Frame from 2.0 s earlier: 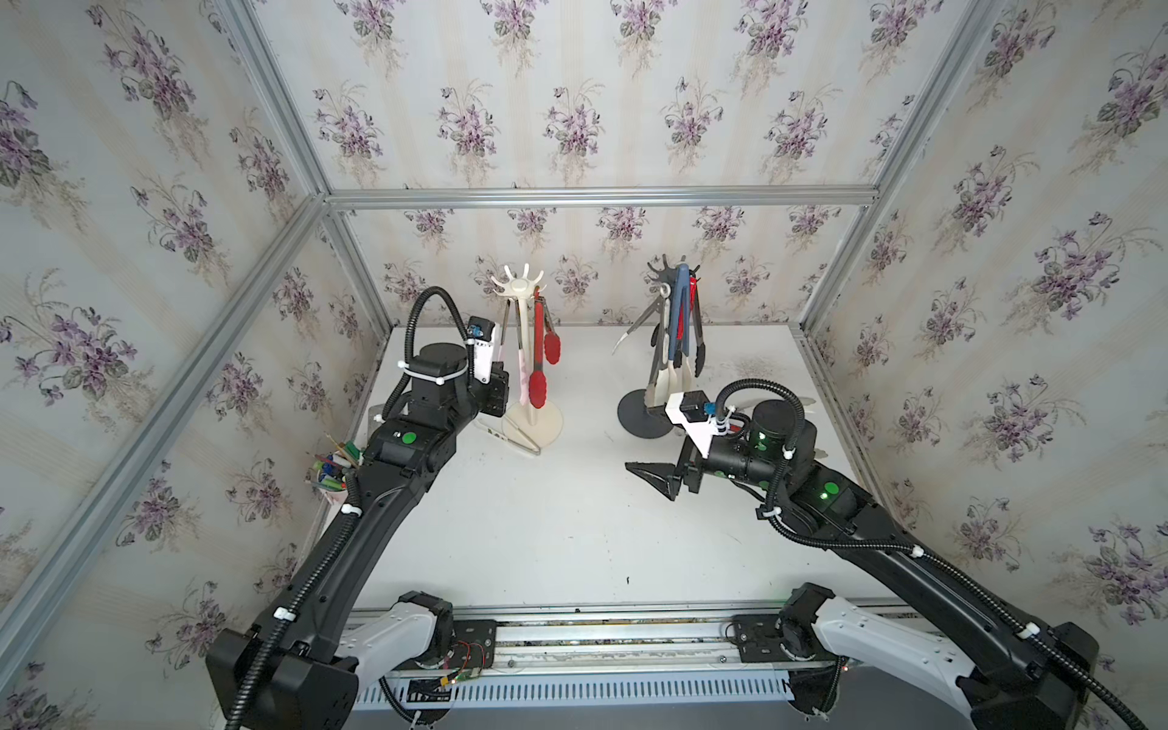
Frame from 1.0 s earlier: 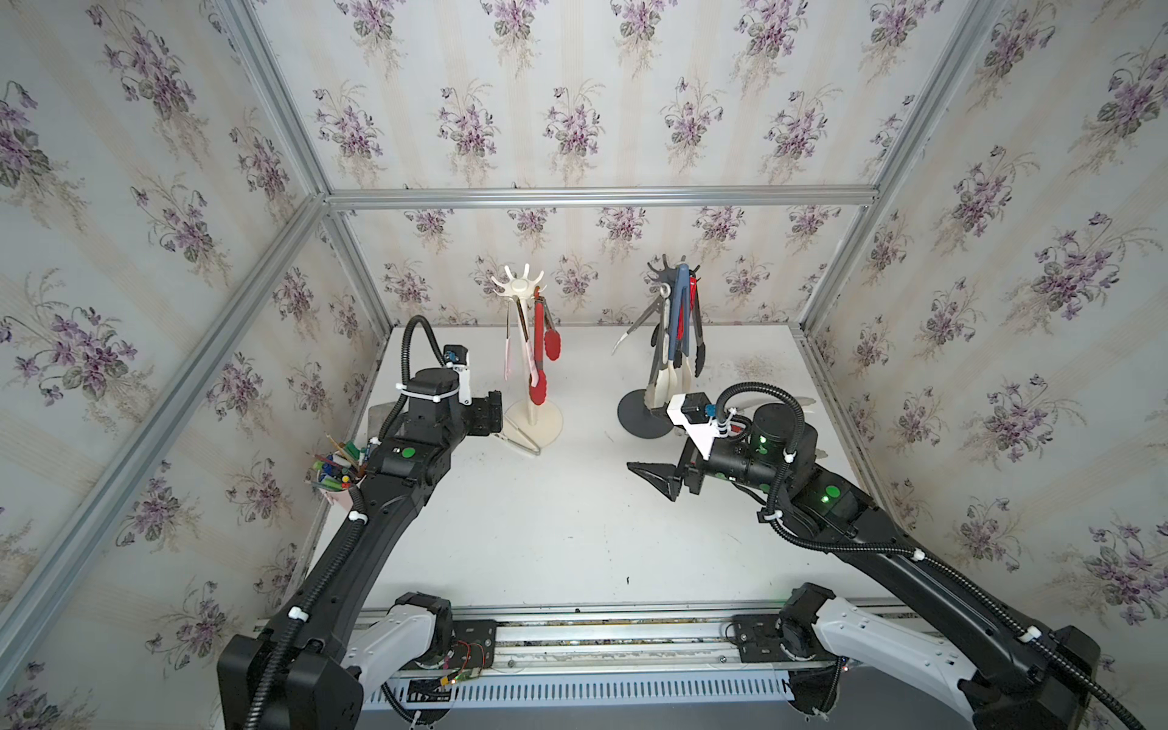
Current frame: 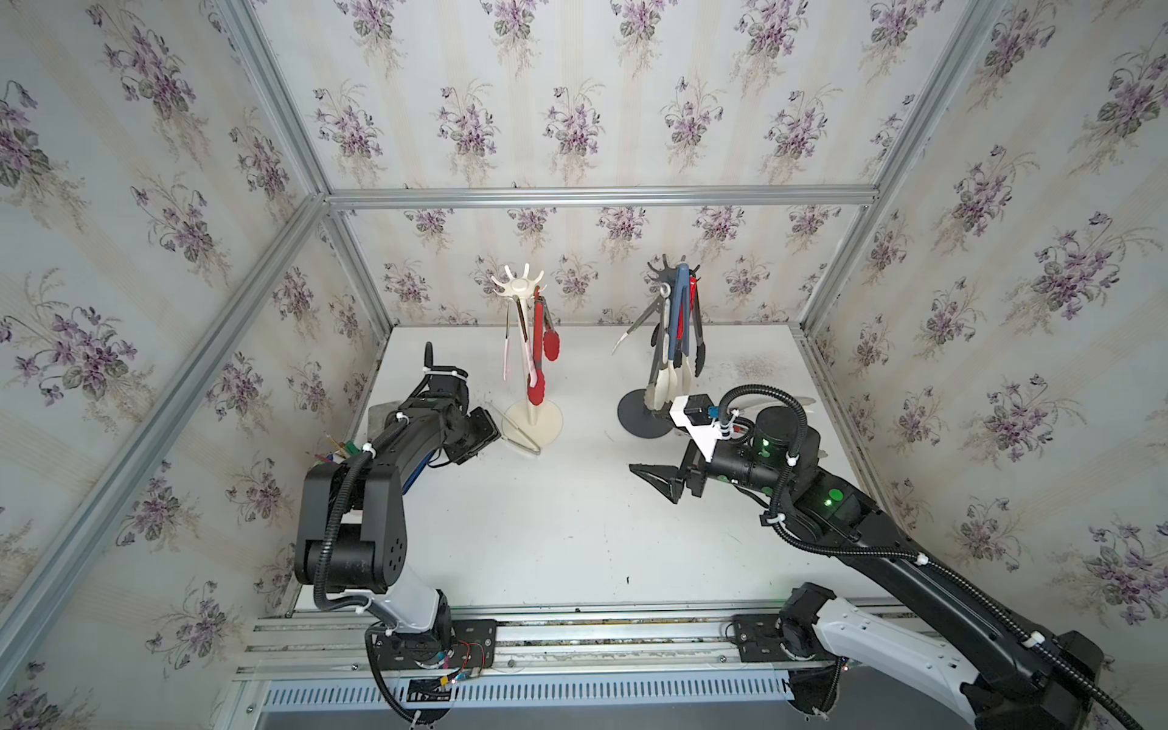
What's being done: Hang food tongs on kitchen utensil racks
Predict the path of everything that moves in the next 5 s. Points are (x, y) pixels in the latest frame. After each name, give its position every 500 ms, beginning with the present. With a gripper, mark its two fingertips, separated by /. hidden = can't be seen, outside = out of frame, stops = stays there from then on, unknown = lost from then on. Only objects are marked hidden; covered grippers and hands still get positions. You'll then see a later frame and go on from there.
cream plastic tongs: (513, 434) (513, 434) (513, 434) (513, 440) (511, 469) (509, 498) (511, 502) stops
robot's left gripper: (476, 451)/(498, 435) (479, 449)/(493, 435) (484, 446)/(496, 431) (491, 440)/(496, 433) (487, 450)/(488, 447) (490, 505)/(491, 502) (490, 528)/(495, 493) (479, 502)/(499, 466) (477, 495)/(516, 483) (499, 484)/(536, 497) (499, 482)/(525, 512)
robot's right gripper: (632, 465)/(654, 416) (636, 471)/(658, 422) (637, 475)/(658, 426) (637, 482)/(657, 431) (639, 488)/(656, 434) (632, 506)/(637, 448) stops

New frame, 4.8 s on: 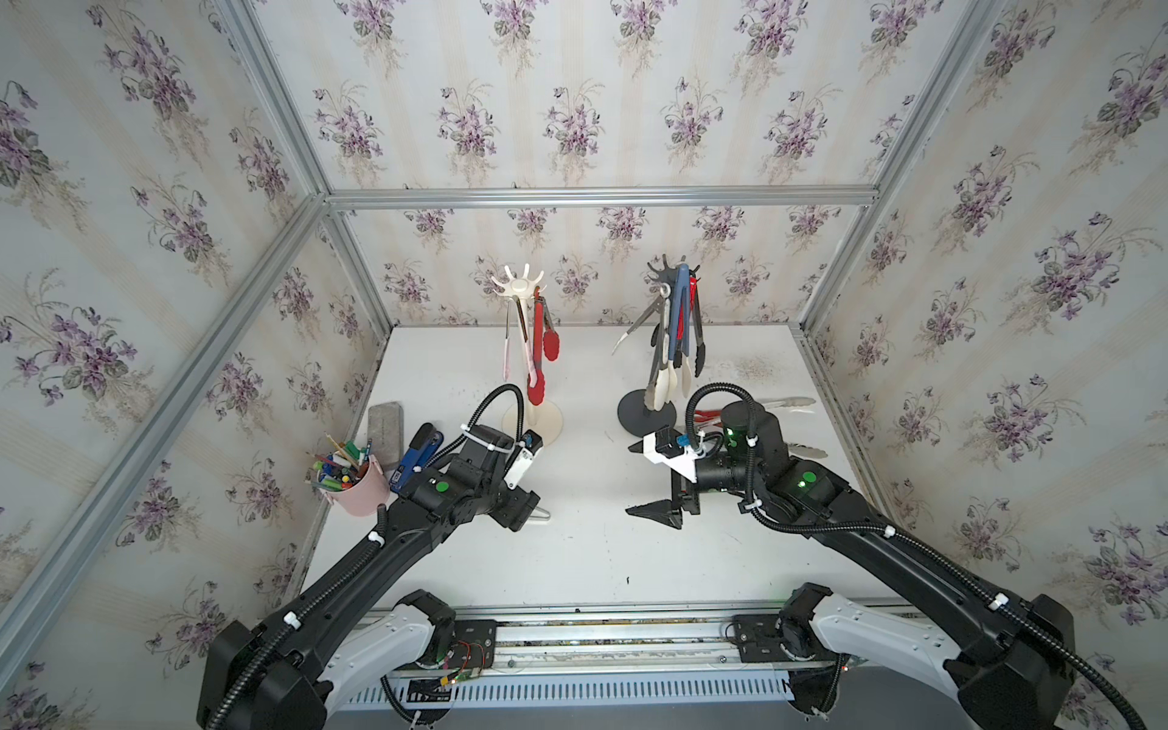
cream plastic tongs: (515, 507) (515, 507) (515, 507) (515, 507) (515, 507) (515, 507) (515, 506) (514, 490) (507, 468) (497, 447) (481, 420)
robot's left gripper: (504, 479)/(535, 505) (491, 489)/(511, 522) (487, 496)/(502, 530) (488, 493)/(498, 526) (493, 494)/(500, 519) (496, 503)/(500, 518) (500, 511)/(502, 515) (505, 503)/(506, 506) (506, 476)/(508, 478) (499, 462)/(501, 464) (483, 434)/(486, 435)

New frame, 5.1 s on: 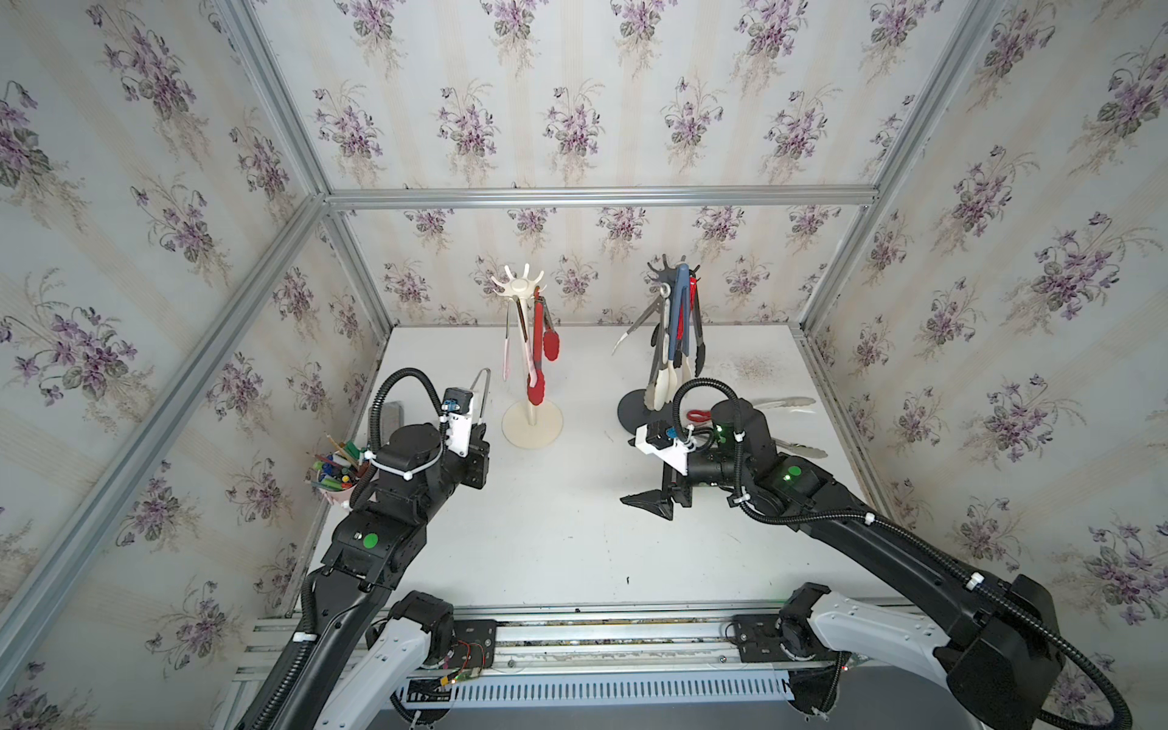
cream plastic tongs: (476, 412) (485, 392) (504, 383) (523, 371) (536, 358) (538, 354) (536, 357) (534, 361) (533, 365) (535, 352) (538, 341)
robot's left gripper: (481, 427)/(484, 428) (493, 407)/(496, 408) (508, 395)/(512, 396) (527, 362)/(530, 362) (539, 349)/(542, 349) (538, 348)/(542, 348) (536, 356)/(539, 356) (536, 365)/(539, 366) (543, 366)/(546, 366) (545, 346)/(549, 347) (542, 338)/(546, 338)

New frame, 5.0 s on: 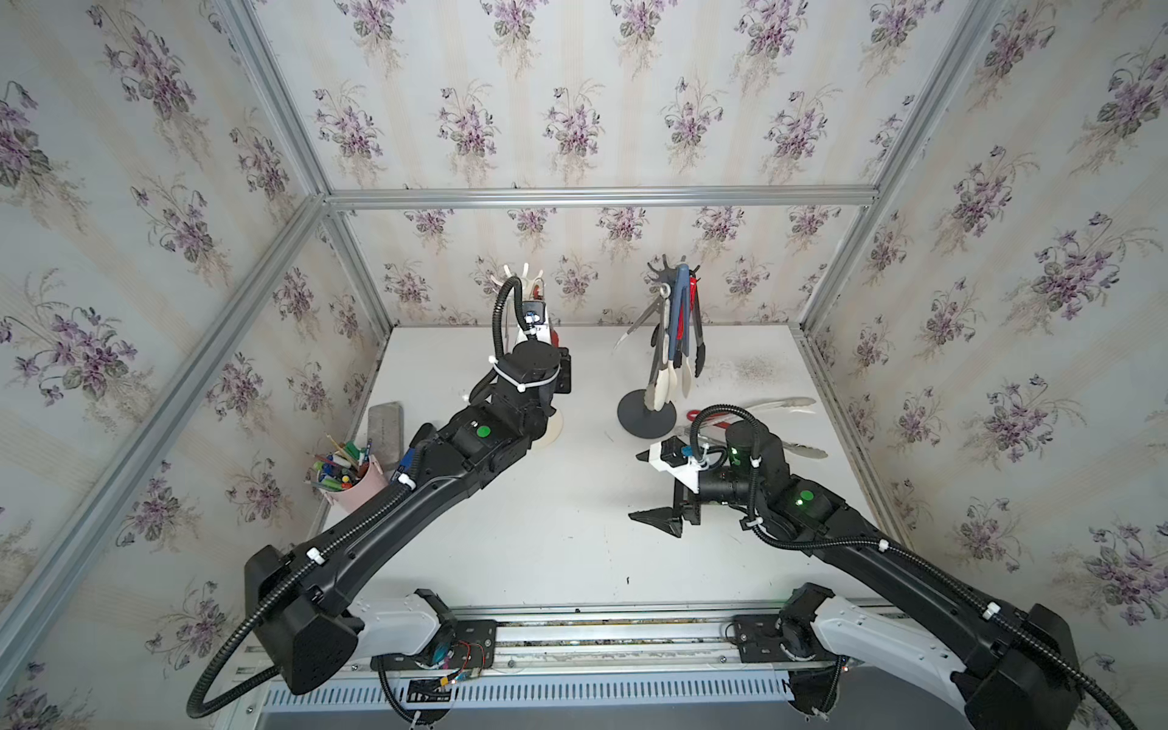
robot's left gripper: (542, 338)/(546, 338) (531, 341)/(534, 341) (530, 350)/(533, 349) (516, 353)/(549, 351) (497, 353)/(553, 346) (491, 363)/(550, 358) (506, 362)/(564, 378) (539, 369)/(589, 405) (526, 375)/(577, 414) (507, 389)/(559, 427) (498, 399)/(550, 434)
robot's right gripper: (631, 513)/(637, 459) (631, 514)/(638, 459) (632, 513)/(637, 458) (630, 510)/(636, 455) (628, 504)/(637, 450) (631, 493)/(646, 443) (650, 461)/(680, 435) (699, 432)/(734, 433) (700, 435)/(734, 432) (710, 448)/(739, 436) (715, 455)/(738, 440)

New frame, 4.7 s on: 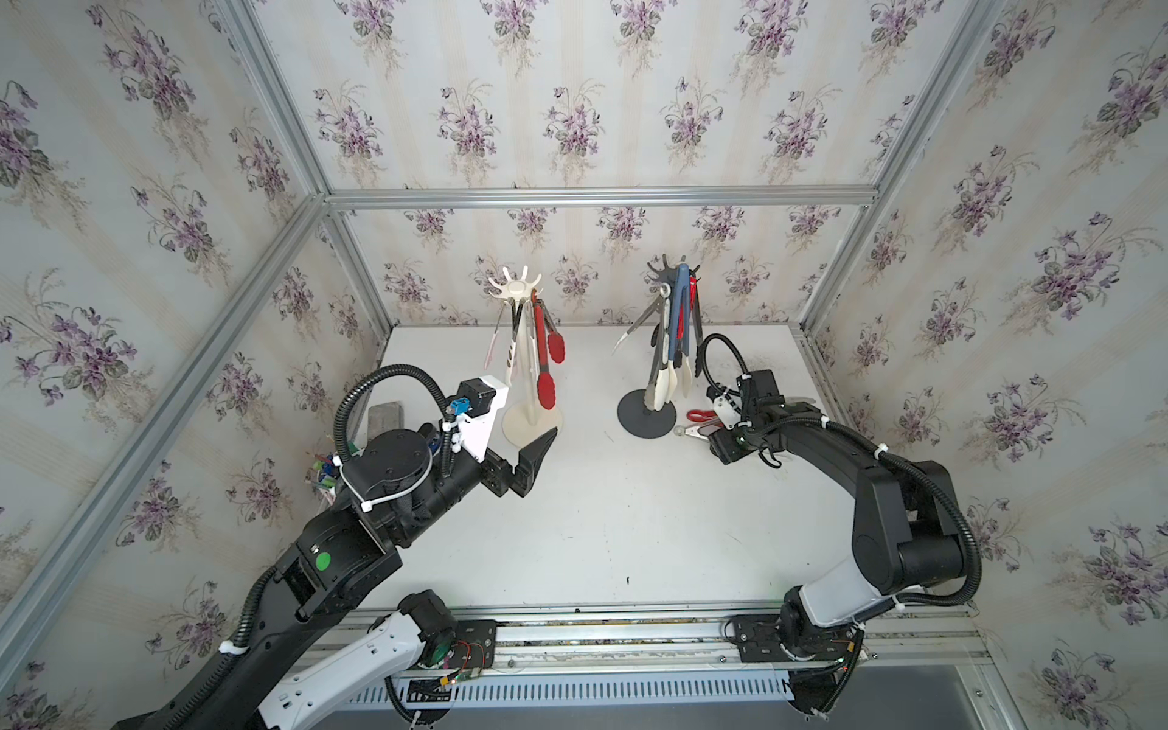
steel tongs with white tips: (752, 438) (750, 439) (746, 442) (742, 449) (739, 454) (748, 436) (755, 410) (751, 385) (717, 376) (674, 374) (653, 374)
robot's left gripper: (503, 393)/(555, 430) (494, 401)/(547, 436) (486, 403)/(540, 436) (487, 401)/(542, 433) (490, 402)/(544, 434) (506, 406)/(556, 440) (524, 403)/(572, 438) (535, 394)/(584, 424) (555, 378)/(602, 407) (578, 363)/(615, 390) (599, 350)/(625, 375)
robot's right gripper: (714, 450)/(738, 437) (717, 455)/(736, 441) (722, 451)/(729, 445) (719, 456)/(723, 454) (717, 463)/(720, 461) (723, 443)/(725, 441) (736, 410)/(738, 409) (732, 385)/(734, 383) (707, 377)/(707, 375) (658, 380)/(657, 378) (645, 378)/(644, 376)

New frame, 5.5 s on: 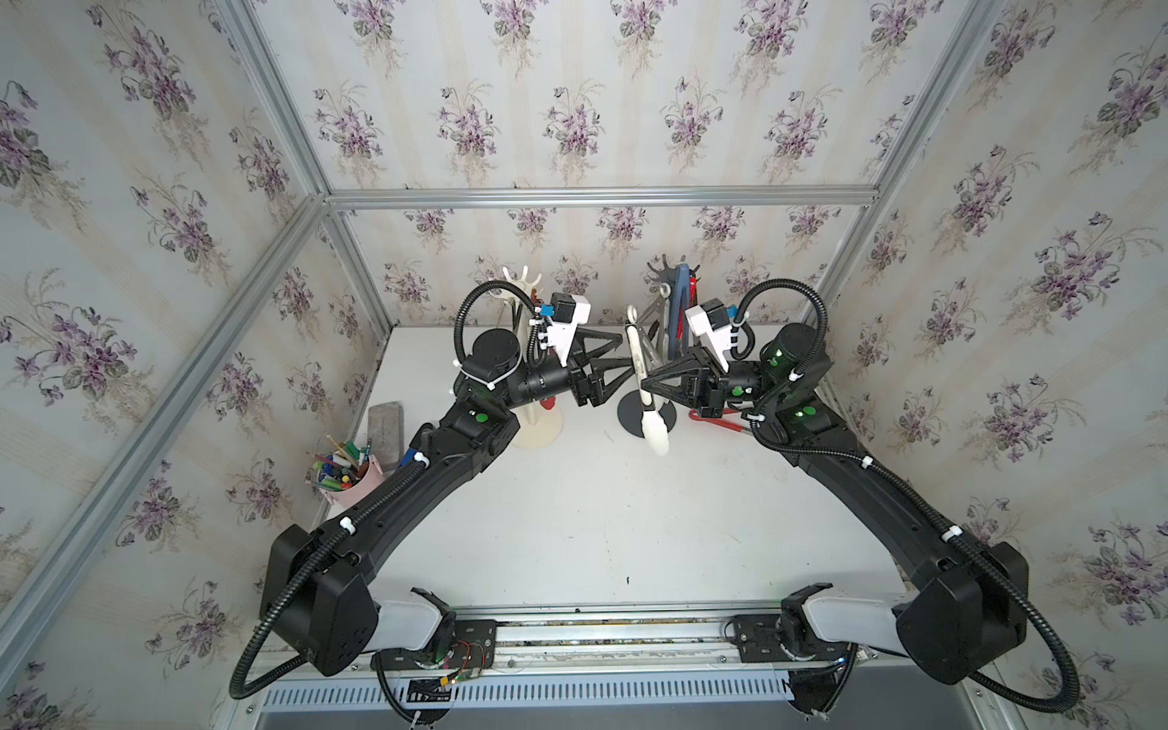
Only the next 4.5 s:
steel tongs with white tips: (652, 376) (633, 378) (619, 374) (605, 371) (596, 377) (592, 378) (587, 369) (567, 368) (529, 370) (491, 370)
robot's left gripper: (622, 339)/(640, 363) (610, 339)/(629, 364) (581, 357)/(601, 392) (555, 358)/(578, 394) (574, 338)/(590, 369) (582, 346)/(590, 363) (587, 351)/(590, 356) (582, 340)/(584, 344) (540, 350)/(544, 353) (487, 347)/(492, 349)
robot's right gripper: (643, 382)/(642, 380) (626, 384)/(625, 383) (608, 379)/(607, 378) (596, 376)/(595, 375) (586, 385)/(585, 384) (584, 385)/(583, 384) (581, 379)/(579, 377) (594, 392)/(577, 362) (598, 377)/(612, 344) (616, 392)/(634, 355)

